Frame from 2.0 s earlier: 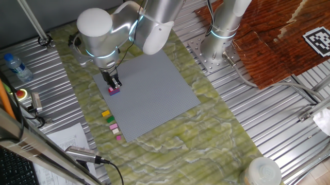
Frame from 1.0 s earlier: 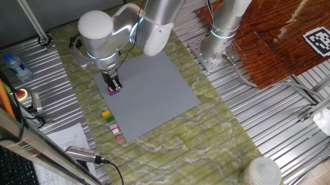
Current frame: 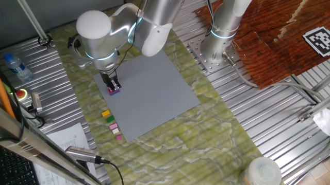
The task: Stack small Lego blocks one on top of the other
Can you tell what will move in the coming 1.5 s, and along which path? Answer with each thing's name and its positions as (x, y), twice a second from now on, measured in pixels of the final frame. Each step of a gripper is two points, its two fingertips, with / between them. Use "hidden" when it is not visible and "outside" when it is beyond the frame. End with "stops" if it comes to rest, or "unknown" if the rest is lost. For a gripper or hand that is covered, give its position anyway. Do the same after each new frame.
gripper: (112, 88)/(112, 88) (115, 85)/(115, 85) (120, 86)/(120, 86) (125, 86)/(125, 86)

